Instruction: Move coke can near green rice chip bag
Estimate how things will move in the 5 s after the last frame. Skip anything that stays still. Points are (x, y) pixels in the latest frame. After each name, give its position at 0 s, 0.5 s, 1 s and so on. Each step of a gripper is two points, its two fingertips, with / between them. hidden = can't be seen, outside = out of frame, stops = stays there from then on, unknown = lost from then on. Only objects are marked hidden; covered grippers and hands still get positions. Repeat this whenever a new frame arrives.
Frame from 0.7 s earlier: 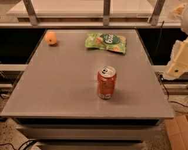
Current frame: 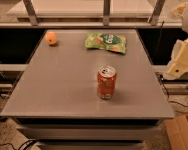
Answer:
robot gripper: (170, 16)/(166, 77) (159, 28)/(159, 86) (149, 41)/(153, 96) (139, 53)/(145, 105) (130, 60)/(135, 108) (125, 61)/(130, 107) (123, 62)/(128, 108) (117, 66)/(123, 110) (111, 71)/(114, 105) (107, 75)/(106, 99) (105, 75)/(104, 96)

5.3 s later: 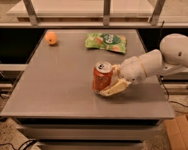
red coke can: (102, 78) (95, 71) (88, 65) (90, 63) (95, 57) (98, 49) (99, 44) (101, 42) (103, 42) (105, 41) (108, 41)
green rice chip bag: (106, 43) (106, 43) (106, 43) (106, 43) (106, 43) (106, 43) (106, 43) (106, 42) (107, 41) (106, 40) (104, 39)
robot gripper: (102, 71)/(102, 93) (95, 65)/(94, 87) (89, 59)/(88, 80) (91, 58)/(90, 77) (96, 52)/(94, 71) (99, 46)/(96, 63) (100, 41)/(98, 57) (102, 40)/(98, 54) (103, 40)/(99, 53) (106, 39)/(100, 54) (111, 35)/(101, 60)

